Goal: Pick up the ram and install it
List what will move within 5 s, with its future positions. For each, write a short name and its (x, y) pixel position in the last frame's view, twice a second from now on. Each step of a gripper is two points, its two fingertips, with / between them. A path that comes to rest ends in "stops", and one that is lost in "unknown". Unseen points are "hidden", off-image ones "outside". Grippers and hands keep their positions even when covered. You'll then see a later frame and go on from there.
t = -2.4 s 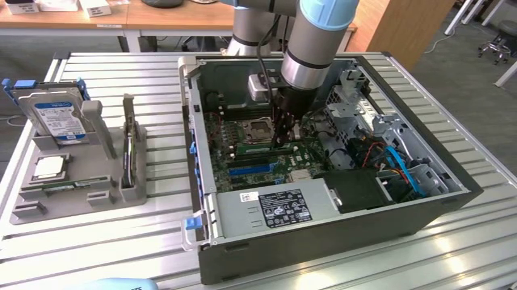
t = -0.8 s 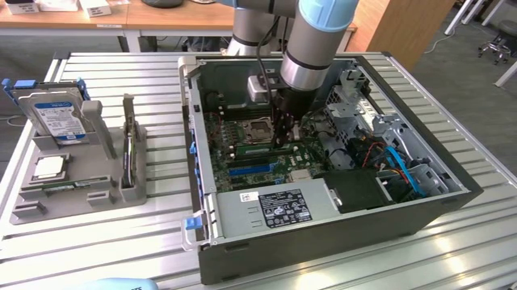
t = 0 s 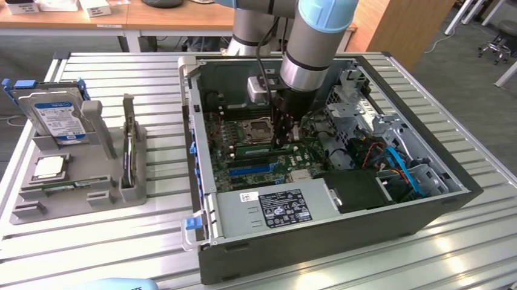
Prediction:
gripper: (273, 146)/(274, 147) (273, 146)/(274, 147) (273, 146)/(274, 147) (273, 145)/(274, 148) (273, 144)/(274, 147) (274, 140)/(275, 144) (275, 137)/(276, 140) (276, 134)/(277, 137) (277, 131)/(278, 134) stops

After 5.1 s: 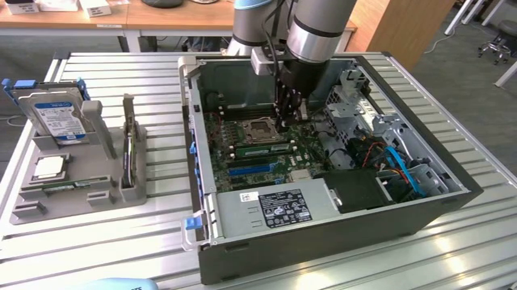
gripper: (278, 128)/(279, 131) (278, 128)/(279, 131) (278, 128)/(279, 131) (278, 129)/(278, 129) (278, 129)/(278, 129) (280, 129)/(280, 129) (284, 129)/(284, 129) (288, 128)/(288, 128) (291, 128)/(291, 128) stops

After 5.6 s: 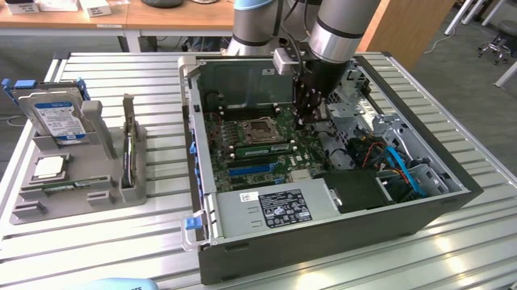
gripper: (295, 128)/(295, 128) (295, 129)/(295, 129) (295, 130)/(295, 130) (295, 131)/(295, 132) (295, 132)/(295, 132) (295, 132)/(295, 132) (295, 133)/(295, 133) (294, 135)/(294, 135) stops

